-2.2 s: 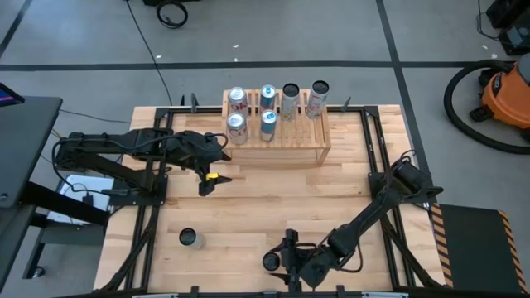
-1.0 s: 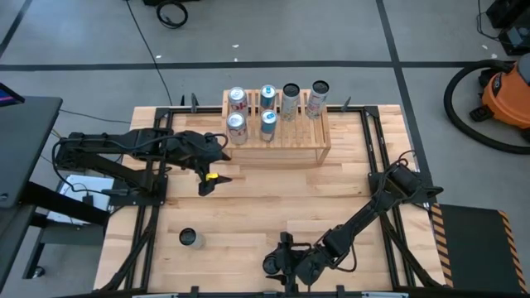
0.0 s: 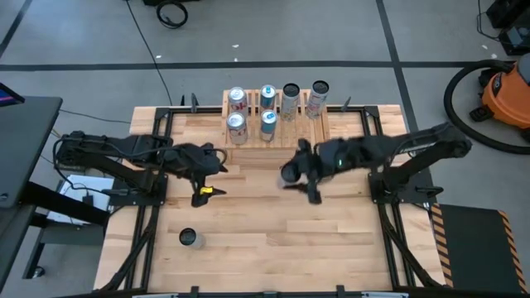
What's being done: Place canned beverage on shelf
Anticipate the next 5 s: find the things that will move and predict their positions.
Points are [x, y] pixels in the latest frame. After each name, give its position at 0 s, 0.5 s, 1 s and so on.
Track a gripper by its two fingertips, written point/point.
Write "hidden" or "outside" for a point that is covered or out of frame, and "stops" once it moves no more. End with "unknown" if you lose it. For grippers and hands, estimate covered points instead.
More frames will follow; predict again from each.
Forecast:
silver can with black top: [287, 177] [291, 151] [294, 137] [292, 128] stops
robot's left gripper: [228, 172]/[226, 193] [230, 169]/[229, 190] [230, 160]/[230, 180] stops
robot's right gripper: [282, 187]/[280, 170] [287, 160]/[284, 144] [293, 145]/[288, 131] [288, 134]/[286, 121] [286, 133]/[283, 119] [287, 132]/[285, 118] [288, 134]/[285, 119] [286, 133]/[285, 118] [287, 132]/[285, 117] [290, 127]/[288, 110] [288, 124]/[287, 106]

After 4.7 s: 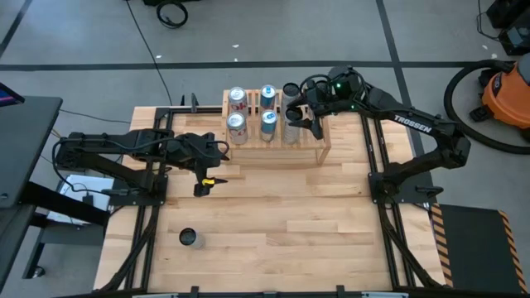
robot's right gripper: [288, 124]/[287, 107] [289, 124]/[288, 107] [299, 133]/[299, 115] [299, 126]/[307, 111] [294, 138]/[305, 125] [293, 135]/[305, 123] [287, 140]/[297, 127] [286, 141]/[297, 126] [288, 138]/[301, 123] [284, 138]/[297, 123] [282, 133]/[295, 120]

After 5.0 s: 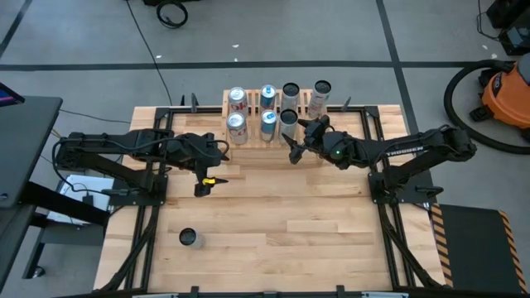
robot's right gripper: [282, 133]/[295, 120] [282, 131]/[292, 120] [283, 134]/[291, 122] [288, 132]/[292, 119] [291, 136]/[291, 122] [296, 133]/[294, 119] [292, 131]/[291, 117] [292, 132]/[291, 116] [292, 132]/[291, 114] [294, 130]/[293, 111] [302, 131]/[299, 113]

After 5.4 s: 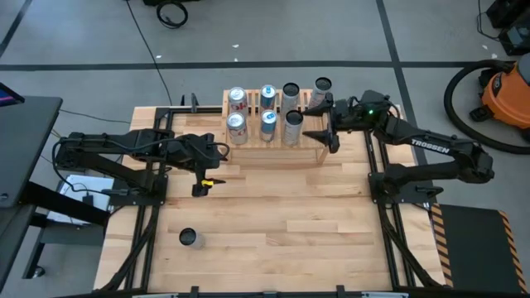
robot's right gripper: [302, 132]/[301, 114] [300, 150]/[299, 135] [298, 146]/[299, 134] [298, 150]/[298, 138] [298, 149]/[299, 133] [299, 144]/[307, 120] [299, 148]/[307, 125] [300, 139]/[314, 120] [297, 135]/[315, 121] [290, 131]/[309, 119] [287, 131]/[304, 120]

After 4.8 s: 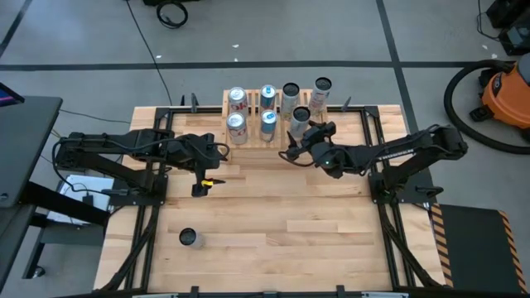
robot's right gripper: [288, 130]/[306, 119] [289, 131]/[301, 122] [291, 131]/[302, 120] [293, 136]/[298, 122] [297, 144]/[296, 128] [299, 144]/[295, 128] [293, 141]/[290, 125] [292, 137]/[289, 121] [294, 139]/[290, 122] [290, 138]/[286, 121] [290, 137]/[287, 121]

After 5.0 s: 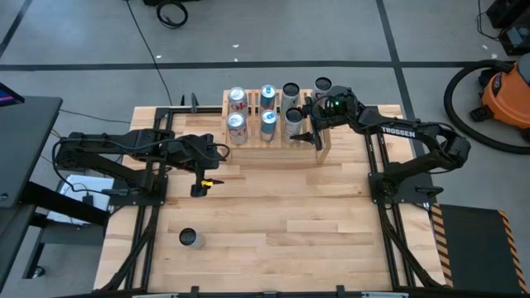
robot's right gripper: [290, 137]/[287, 121] [293, 133]/[292, 116] [295, 130]/[294, 112] [295, 133]/[293, 115] [294, 131]/[293, 114] [302, 131]/[303, 113] [310, 144]/[307, 126] [305, 152]/[305, 142] [290, 147]/[290, 147] [288, 140]/[289, 140] [292, 136]/[292, 136]

